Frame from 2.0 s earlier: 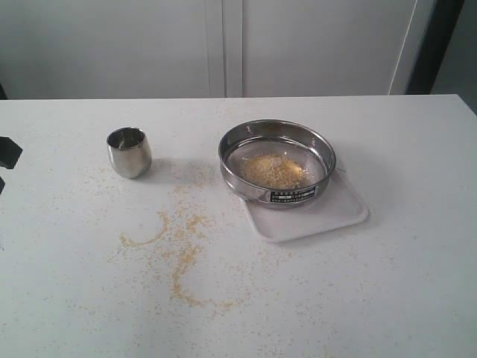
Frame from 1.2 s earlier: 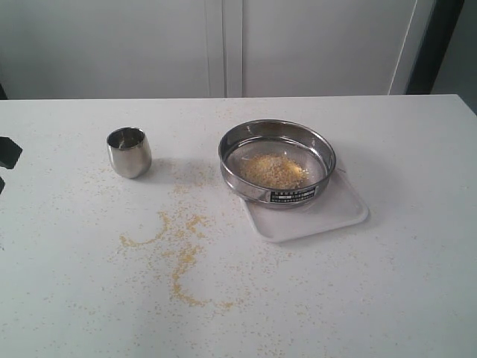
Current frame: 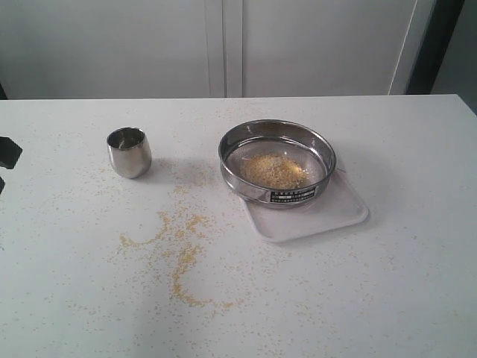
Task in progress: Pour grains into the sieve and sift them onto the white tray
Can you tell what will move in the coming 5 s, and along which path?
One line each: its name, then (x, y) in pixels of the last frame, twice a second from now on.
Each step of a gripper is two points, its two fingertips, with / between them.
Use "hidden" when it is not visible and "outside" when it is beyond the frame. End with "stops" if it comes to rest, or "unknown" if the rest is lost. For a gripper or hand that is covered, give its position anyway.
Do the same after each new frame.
round steel sieve: (277, 163) (277, 163) (277, 163) (277, 163) (277, 163) (277, 163) (277, 163) (277, 163) (276, 160) (276, 157) (291, 151)
robot's right gripper: outside outside (469, 76)/(469, 76) (379, 104)/(379, 104) (343, 124)/(343, 124) (337, 119)/(338, 119) (329, 135)/(335, 135) (321, 164)/(333, 166) (318, 168)/(328, 169) (323, 164)/(326, 165) (339, 155)/(342, 155)

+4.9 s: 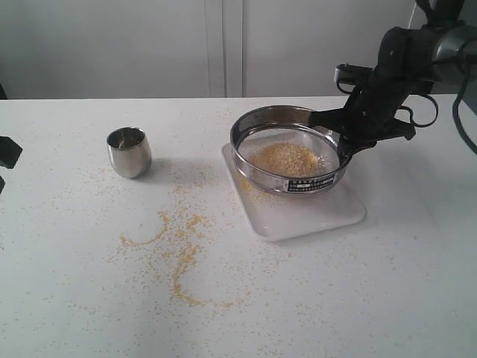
round steel sieve: (291, 150) (293, 154) (286, 160) (286, 164) (297, 166) (297, 164) (297, 162) (298, 167) (298, 162) (290, 152) (285, 147)
robot's right gripper: (339, 154)/(342, 154) (345, 158)/(348, 158) (350, 167)/(354, 168) (343, 183)/(346, 183) (344, 157)/(348, 157) (339, 146)/(342, 146) (348, 160)/(351, 160) (354, 150)/(357, 150) (342, 148)/(345, 149) (344, 153)/(347, 154) (347, 166)/(350, 167)

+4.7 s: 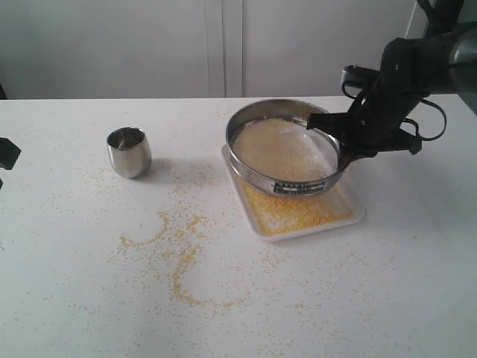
round steel sieve: (287, 148) (284, 146) (282, 145) (281, 143) (288, 136) (291, 139) (287, 148) (286, 158) (288, 137) (290, 134) (287, 127)
robot's right gripper: (341, 158)/(344, 159) (338, 149)/(341, 150) (338, 169)/(342, 170) (340, 173)/(343, 174) (344, 144)/(347, 145) (353, 164)/(356, 165) (339, 142)/(341, 143) (333, 164)/(336, 165) (354, 161)/(357, 162) (340, 137)/(343, 138) (347, 160)/(350, 161)

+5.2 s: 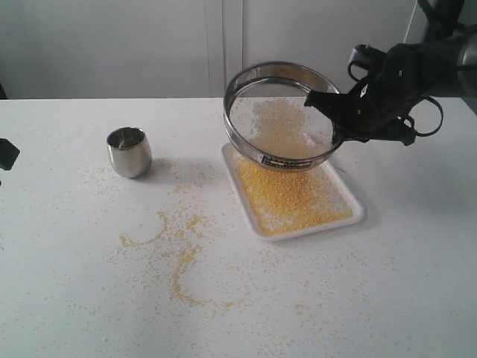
round steel sieve: (284, 116) (287, 121) (283, 132) (279, 147) (283, 150) (291, 145) (295, 153) (294, 174) (238, 188) (192, 222) (165, 244)
robot's right gripper: (337, 135)/(340, 136) (352, 151)/(355, 152) (354, 154)/(357, 155) (332, 158)/(335, 159) (330, 149)/(332, 150) (351, 151)/(355, 152) (356, 153)/(359, 153) (358, 173)/(361, 174) (302, 180)/(306, 181) (242, 206)/(245, 206) (230, 230)/(233, 229)

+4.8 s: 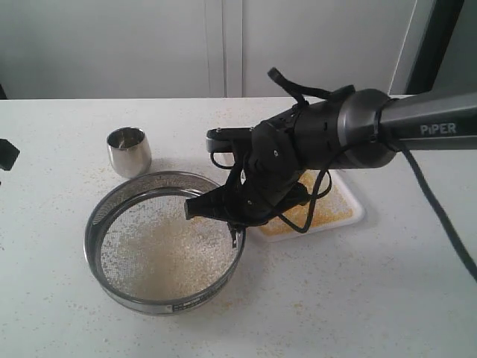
round steel sieve: (165, 242) (165, 248) (165, 253) (165, 258) stops
robot's right gripper: (230, 224)/(233, 223) (231, 238)/(234, 238) (220, 236)/(237, 235) (215, 232)/(239, 232) (218, 210)/(244, 211) (240, 214)/(241, 214) (287, 222)/(287, 222) (399, 194)/(399, 194) outside (474, 213)/(474, 213) outside

